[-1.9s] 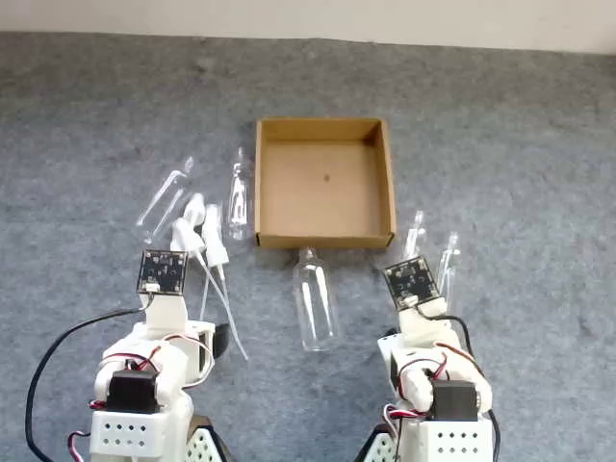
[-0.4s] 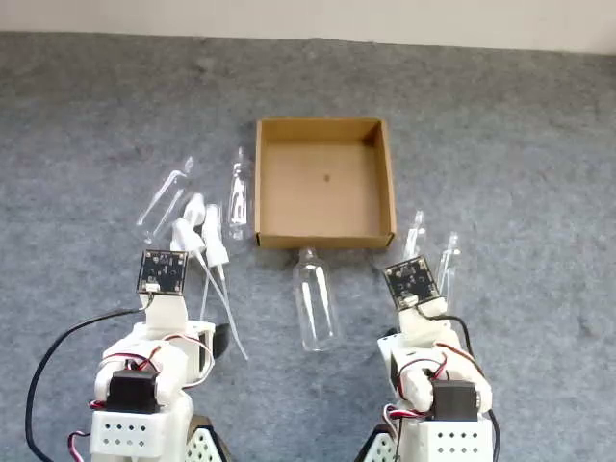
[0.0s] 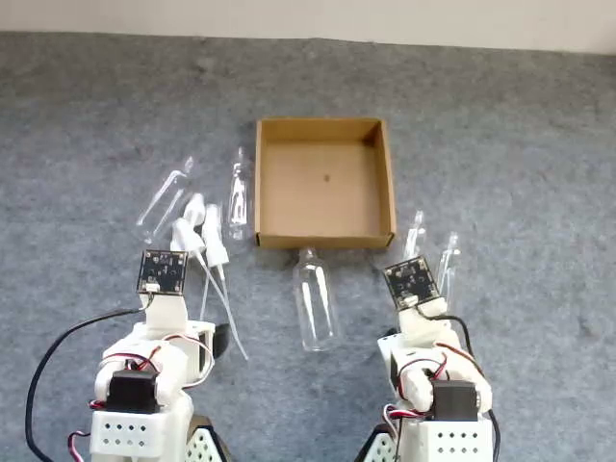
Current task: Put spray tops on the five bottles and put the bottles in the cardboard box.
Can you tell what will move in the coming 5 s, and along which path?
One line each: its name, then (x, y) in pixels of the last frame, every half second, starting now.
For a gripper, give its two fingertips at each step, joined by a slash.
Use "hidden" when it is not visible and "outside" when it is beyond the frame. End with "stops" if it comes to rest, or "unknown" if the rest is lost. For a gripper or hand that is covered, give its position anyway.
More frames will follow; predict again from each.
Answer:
right gripper: (423, 321)/(414, 324) (423, 321)/(414, 324) (423, 321)/(414, 324) (423, 321)/(414, 324) (423, 321)/(414, 324) (424, 319)/(414, 322) (427, 306)/(417, 309) (432, 287)/(421, 289) (434, 275)/(423, 276) (436, 262)/(425, 263) (433, 259)/(419, 259)

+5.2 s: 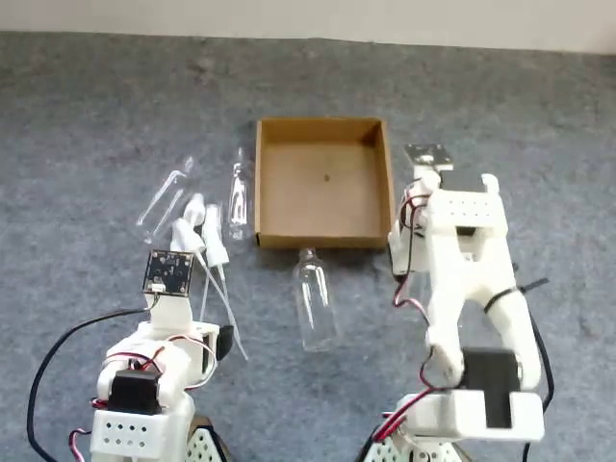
clear plastic bottle: hidden (445, 282) (463, 283) (481, 282) (490, 281) stops
clear plastic bottle: (410, 262) (409, 272) (419, 274) (429, 276) stops
white spray top with tube: (220, 272) (220, 272) (220, 272) (220, 272) (220, 272) (221, 273) (222, 274) (222, 275) (223, 277) (223, 287) (222, 286)
white spray top with tube: (176, 269) (176, 269) (176, 269) (176, 269) (176, 269) (176, 269) (176, 269) (176, 269) (176, 269) hidden (159, 268)
left gripper: (178, 324)/(188, 326) (178, 324)/(188, 326) (176, 324)/(186, 327) (155, 301)/(165, 304) (121, 262)/(132, 265) (122, 240)/(134, 243) (145, 230)/(159, 231) (170, 223)/(186, 225) (192, 234)/(218, 237) (191, 246)/(221, 249) (208, 252)/(224, 254)
right gripper: (432, 258)/(416, 259) (468, 264)/(436, 262) (491, 277)/(450, 282) (507, 281)/(462, 292) (515, 280)/(471, 291) stops

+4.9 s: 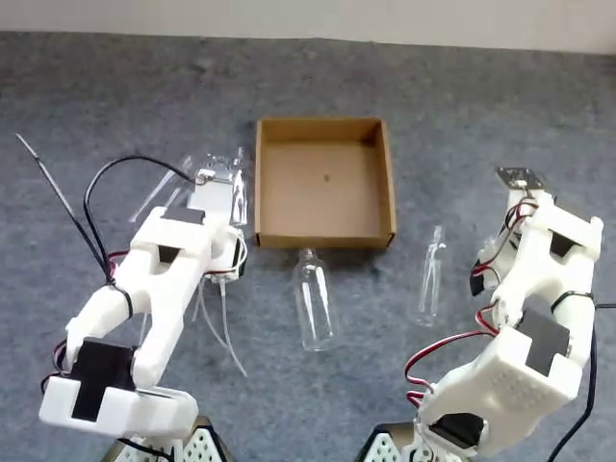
clear plastic bottle: (494, 281) (497, 281) (502, 281) (502, 266) (501, 251) (390, 253) (298, 287) (289, 304) (288, 305) (291, 296) (295, 285)
white spray top with tube: (223, 291) (216, 267) (192, 248) (192, 262) (191, 275) (150, 224) (120, 185) (149, 194) (203, 225) (231, 234) (251, 235)
left gripper: (209, 256)/(224, 258) (207, 234)/(222, 237) (185, 207)/(201, 210) (184, 217)/(201, 220) (184, 227)/(200, 230) (138, 193)/(156, 185) (94, 169)/(118, 148) (119, 173)/(152, 159) (172, 195)/(205, 186) (199, 206)/(233, 200) (220, 212)/(255, 210)
right gripper: (516, 281)/(475, 293) (518, 283)/(479, 294) (519, 286)/(487, 295) (517, 270)/(486, 277) (515, 254)/(484, 260) (400, 242)/(366, 257) (299, 258)/(263, 288) (286, 273)/(251, 306) (285, 273)/(250, 307) (288, 267)/(251, 300) (293, 259)/(252, 291)

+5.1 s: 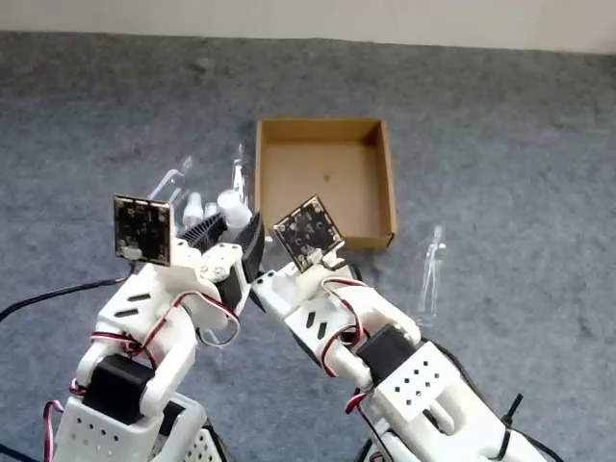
clear plastic bottle: (295, 283) (304, 278) (315, 259) (305, 247) (278, 266) (295, 253) (306, 186) (302, 145) (300, 139) (297, 133) (292, 130)
white spray top with tube: (255, 236) (269, 244) (284, 224) (278, 218) (248, 243) (266, 227) (284, 148) (287, 103) (287, 99) (288, 95) (284, 94)
left gripper: (224, 214)/(259, 212) (231, 220)/(268, 219) (218, 215)/(270, 220) (153, 198)/(208, 199) (156, 183)/(210, 176) (167, 190)/(224, 191) (191, 204)/(249, 215) (198, 204)/(247, 217) (183, 197)/(217, 203) (169, 190)/(187, 189) (163, 187)/(175, 184)
right gripper: (294, 258)/(252, 290) (305, 253)/(262, 281) (317, 237)/(273, 262) (301, 220)/(257, 244) (266, 231)/(227, 263) (287, 225)/(247, 254) (309, 161)/(265, 182) (313, 123)/(269, 139) (312, 124)/(274, 136) stops

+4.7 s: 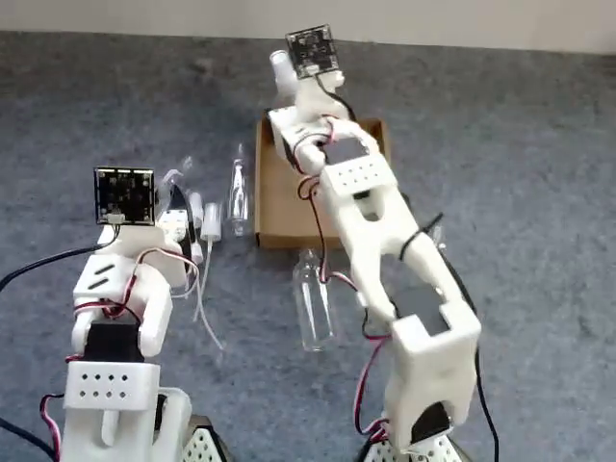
clear plastic bottle: (295, 131) (289, 130) (283, 129) stops
white spray top with tube: (288, 93) (282, 94) (276, 96) stops
left gripper: (163, 187)/(175, 184) (163, 187)/(175, 184) (163, 187)/(175, 184) (163, 187)/(175, 184) (163, 187)/(175, 184) (163, 187)/(175, 184) (163, 187)/(175, 184) (163, 187)/(175, 184) (138, 186)/(151, 183) (106, 193)/(121, 192) (122, 203)/(138, 206)
right gripper: (312, 124)/(280, 132) (305, 125)/(273, 133) (298, 126)/(267, 134) (295, 136)/(261, 144) (300, 102)/(259, 113) (331, 90)/(283, 100) (398, 172)/(357, 177) (464, 254)/(430, 254) (448, 277)/(412, 283) (444, 275)/(407, 284) (448, 281)/(409, 290)

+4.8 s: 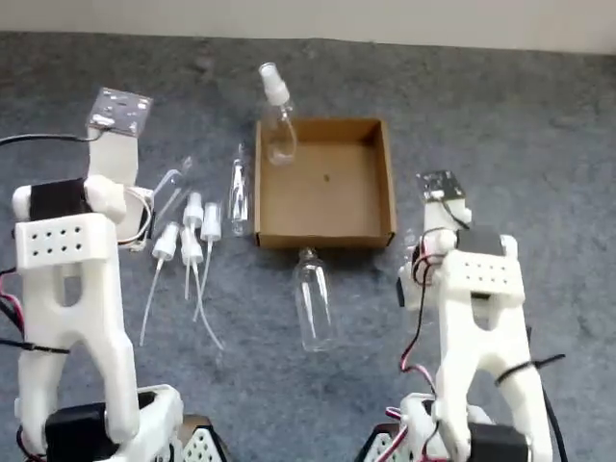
clear plastic bottle: (421, 279) (428, 287) (435, 294) (439, 298) (443, 297) (466, 287) (484, 278) (481, 270) (484, 269) (399, 242) (332, 241)
clear plastic bottle: (160, 199) hidden hidden hidden hidden hidden (108, 178) stops
white spray top with tube: (192, 230) (187, 229) (182, 229) (175, 222) (170, 217) (179, 257) (187, 289) (187, 292) (187, 292) (176, 260) (162, 230)
white spray top with tube: (159, 268) hidden hidden hidden (144, 261) hidden hidden hidden hidden hidden hidden
left gripper: (113, 204)/(128, 206) (137, 202)/(153, 205) (161, 200)/(178, 204) (173, 192)/(189, 195) (168, 183)/(184, 187) (178, 219)/(194, 223) (186, 248)/(202, 252) (186, 250)/(202, 254) (186, 250)/(202, 254) (165, 220)/(189, 220) (137, 197)/(167, 190)
right gripper: (445, 277)/(406, 286) (452, 286)/(414, 297) (459, 295)/(422, 309) (465, 301)/(427, 316) (470, 299)/(432, 313) (492, 290)/(455, 302) (508, 279)/(471, 290) (500, 264)/(460, 269) (500, 269)/(465, 276) (413, 237)/(378, 250) (342, 228)/(308, 250)

